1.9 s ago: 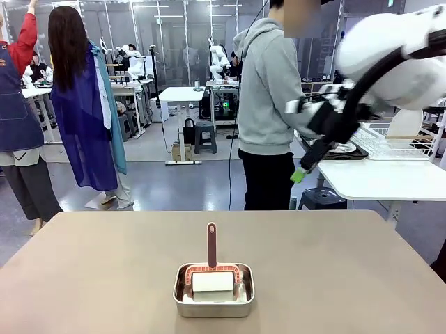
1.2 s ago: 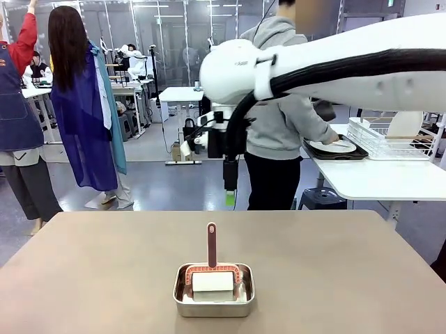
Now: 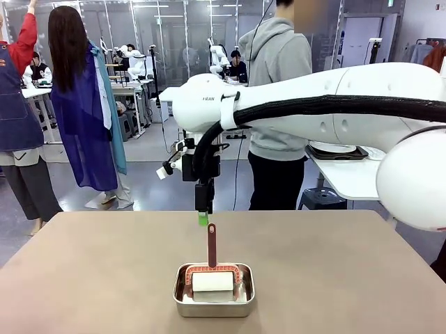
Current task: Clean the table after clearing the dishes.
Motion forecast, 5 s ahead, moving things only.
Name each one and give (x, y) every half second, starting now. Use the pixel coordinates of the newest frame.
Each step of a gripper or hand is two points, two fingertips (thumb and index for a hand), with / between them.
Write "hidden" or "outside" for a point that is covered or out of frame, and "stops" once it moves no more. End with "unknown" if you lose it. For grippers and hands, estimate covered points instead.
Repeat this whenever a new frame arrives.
pink lint roller: (213, 269) (213, 269) (213, 269) (213, 269) (213, 270) (213, 267) (214, 264) (238, 246) (278, 219) (289, 228) (290, 233)
metal fork: hidden hidden hidden hidden hidden hidden hidden hidden hidden (334, 119) (330, 105)
hand on the left: outside outside outside outside outside outside outside outside outside (332, 119)/(333, 123) (329, 106)/(330, 111)
robot's right gripper: (209, 215)/(203, 226) (215, 227)/(209, 240) (216, 232)/(211, 244) (213, 236)/(210, 248) (213, 247)/(211, 254) (212, 252)/(212, 253) (212, 250)/(211, 252) (234, 215)/(231, 217) (287, 201)/(281, 199) (305, 218)/(300, 215) (306, 219)/(301, 216)

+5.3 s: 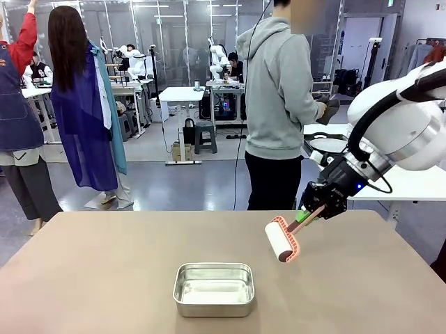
pink lint roller: (288, 234) (282, 243) (282, 255) (303, 255) (345, 255) (386, 256) (400, 243) (404, 238) (403, 239) (402, 239) (360, 225)
dark gray cloth: (328, 110) (327, 109) (328, 109) (325, 113) (323, 106) (311, 113) (308, 114) (308, 118) (315, 120) (320, 119) hidden
metal fork: (327, 103) (326, 105) (329, 104) (324, 109) (323, 104) (358, 89) (360, 113) (360, 115) (366, 118) (368, 120) hidden
hand on the left: (325, 104)/(325, 109) (321, 106)/(322, 111) (326, 104)/(328, 108) (320, 108)/(321, 113) (321, 106)/(322, 110) (356, 86)/(359, 91) (361, 103)/(361, 110) (360, 101)/(360, 107) (345, 133)/(342, 139) (337, 144)/(334, 150) outside
robot's right gripper: (302, 224)/(297, 221) (296, 235)/(291, 231) (296, 247)/(291, 243) (319, 247)/(314, 243) (359, 245)/(353, 242) (396, 242)/(388, 240) (411, 229)/(402, 228) (415, 223)/(406, 222) (414, 225)/(404, 223) (414, 224)/(404, 223) (399, 215)/(390, 215)

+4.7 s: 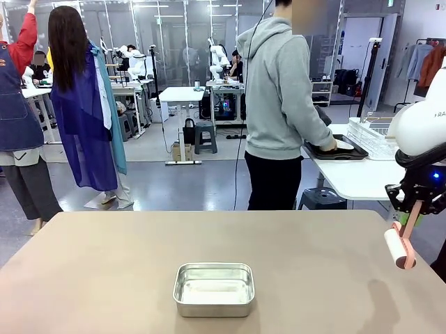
pink lint roller: (402, 239) (332, 216) (255, 229) (226, 235) (220, 238) (221, 239) (218, 254) (216, 267) stops
white plate: (332, 143) hidden hidden (330, 125) (338, 127) (339, 126) hidden hidden hidden hidden (407, 126)
hand on the left: (336, 143)/(332, 150) outside outside (325, 125)/(323, 131) (332, 125)/(329, 131) (333, 124)/(330, 130) outside outside outside outside (355, 151)/(351, 156)
robot's right gripper: (414, 224)/(404, 223) (355, 199)/(346, 200) (252, 207)/(246, 211) (226, 216)/(226, 222) (221, 221)/(221, 226) (220, 221)/(220, 226) (218, 236)/(218, 240) (215, 248)/(215, 252) (214, 250)/(214, 254) (215, 241)/(217, 252) (215, 236)/(217, 249)

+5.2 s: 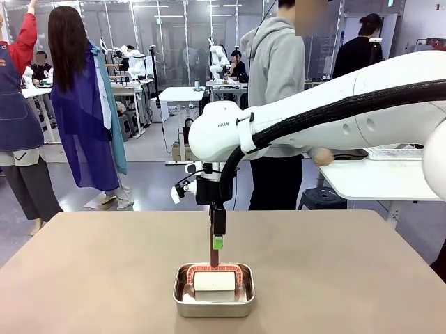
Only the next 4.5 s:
hand on the left: (332, 158)/(327, 165) (282, 175)/(287, 179) (276, 174)/(282, 177) (270, 173)/(276, 176) (253, 174)/(258, 177) (218, 178)/(220, 183) (183, 183)/(181, 188) (175, 190)/(172, 196) (174, 197)/(171, 204) (173, 203)/(170, 210)
hand on the right: outside outside outside outside (276, 161)/(278, 167) (261, 173)/(263, 179) (246, 185)/(248, 192) (245, 193)/(247, 200) (247, 199)/(249, 205) (249, 204)/(251, 210)
robot's right gripper: (215, 235)/(217, 248) (215, 235)/(217, 249) (215, 235)/(217, 249) (215, 226)/(215, 236) (241, 187)/(239, 179) (290, 199)/(297, 179) (286, 194)/(291, 175) (376, 196)/(385, 174) outside outside

